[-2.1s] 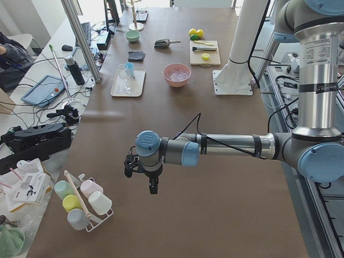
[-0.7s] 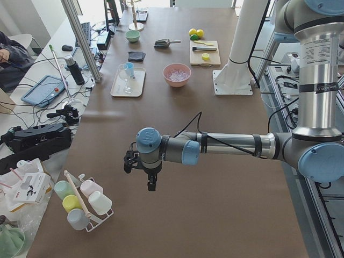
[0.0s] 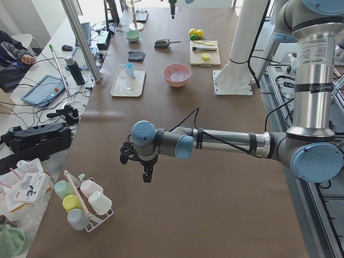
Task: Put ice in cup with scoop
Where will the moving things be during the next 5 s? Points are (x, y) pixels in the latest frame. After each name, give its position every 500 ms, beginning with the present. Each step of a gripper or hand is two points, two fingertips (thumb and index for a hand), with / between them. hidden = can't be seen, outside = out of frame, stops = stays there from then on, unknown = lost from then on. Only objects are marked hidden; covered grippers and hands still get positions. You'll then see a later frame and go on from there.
metal scoop: (164, 43) (164, 43) (164, 43) (164, 43) (164, 43) (164, 43) (164, 41) (165, 39) (166, 34) (171, 32) (175, 34)
left gripper: (147, 182)/(148, 180) (143, 159)/(146, 157) (140, 137)/(145, 136) (142, 125)/(147, 124) (143, 113)/(149, 112) (147, 102)/(154, 100) (159, 92)/(168, 92) (167, 86)/(179, 86) (167, 87)/(182, 86) stops
right gripper: (173, 19)/(173, 18) (175, 27)/(175, 25) (177, 34)/(177, 32) (176, 38)/(176, 36) (176, 43)/(176, 40) (175, 46)/(175, 43) (176, 44)/(176, 42) (177, 41)/(177, 39) (179, 35)/(178, 33) (180, 27)/(178, 26) (178, 25)/(176, 25)
person's hand: (33, 58)/(34, 62) (35, 59)/(34, 64) (37, 61)/(35, 66) (37, 61)/(35, 66) (37, 61)/(35, 66) (37, 61)/(35, 66) (37, 61)/(35, 66) (30, 58)/(28, 63) (11, 48)/(8, 52) (4, 48)/(1, 52) (2, 49)/(1, 54)

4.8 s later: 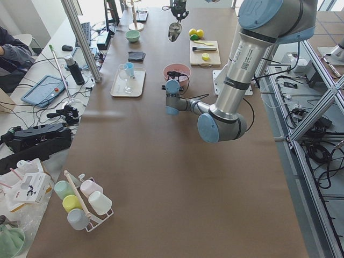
metal scoop: (175, 31) (174, 40) (174, 47) (174, 51) (174, 53) (175, 56) (175, 58) (175, 60) (175, 62) (174, 63) (173, 65)
right gripper: (180, 22)/(177, 21) (176, 29)/(173, 29) (176, 36)/(173, 36) (175, 41)/(172, 41) (174, 44)/(171, 44) (175, 47)/(172, 47) (176, 50)/(172, 50) (176, 51)/(172, 51) (175, 52)/(172, 52) (175, 54)/(172, 54) (174, 56)/(171, 56)

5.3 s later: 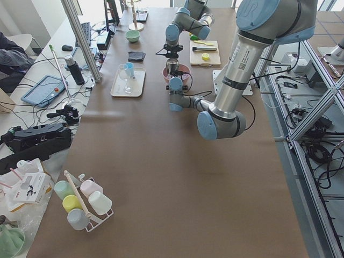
metal scoop: (173, 66) (172, 66) (171, 66) (171, 66) (170, 66) (170, 66) (171, 65) (171, 64) (170, 64) (168, 59) (164, 53)
clear ice cubes: (170, 75) (168, 75) (167, 75) (164, 80) (160, 86) (157, 93) stops
left gripper: (168, 86)/(185, 87) (168, 86)/(185, 87) (168, 86)/(185, 87) (168, 86)/(185, 87) (168, 86)/(186, 87) (168, 86)/(185, 87) (164, 87)/(182, 88) (161, 88)/(178, 89) (158, 86)/(176, 87) stops

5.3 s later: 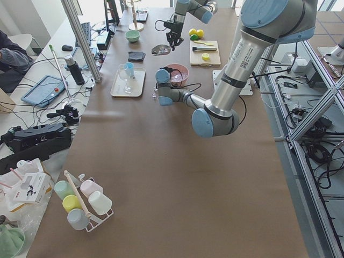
metal scoop: (162, 49) (153, 40) (144, 33) (140, 44) (138, 48) (138, 50) (139, 50) (140, 51) (140, 51) (144, 45) (150, 37)
left gripper: (158, 85)/(176, 86) (156, 87)/(172, 87) (153, 90)/(168, 90) (144, 104)/(159, 100) (132, 114)/(147, 110) (122, 128)/(136, 125) (126, 158)/(136, 157) (131, 185)/(136, 187) (142, 197)/(143, 195) (144, 197)/(144, 195) (144, 194)/(144, 191)
right gripper: (174, 51)/(172, 49) (165, 43)/(164, 41) (158, 36)/(157, 34) (155, 42)/(154, 40) (154, 45)/(153, 42) (153, 46)/(152, 43) (154, 45)/(152, 43) (154, 44)/(153, 42) (154, 43)/(153, 40) (158, 38)/(157, 36) (164, 33)/(163, 30)

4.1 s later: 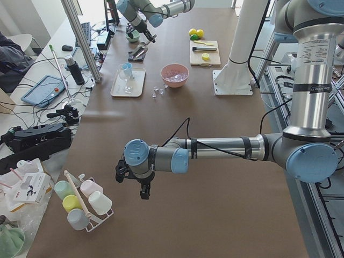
metal scoop: (140, 51) (146, 43) (151, 35) (155, 33) (156, 34) (158, 38) (160, 41) stops
left gripper: (145, 199)/(145, 197) (144, 196)/(144, 194) (144, 193)/(144, 191) (144, 191)/(144, 189) (143, 191)/(143, 189) (145, 190)/(145, 188) (148, 189)/(148, 187) (151, 191)/(151, 189) (154, 192)/(154, 190) (157, 194)/(157, 192) (158, 195)/(158, 193)
right gripper: (154, 42)/(153, 40) (160, 37)/(158, 34) (165, 31)/(164, 29) (168, 31)/(167, 28) (169, 34)/(168, 31) (171, 38)/(171, 36) (172, 41)/(172, 39) (167, 30)/(167, 28) (163, 20)/(163, 18) (160, 12)/(160, 10) outside

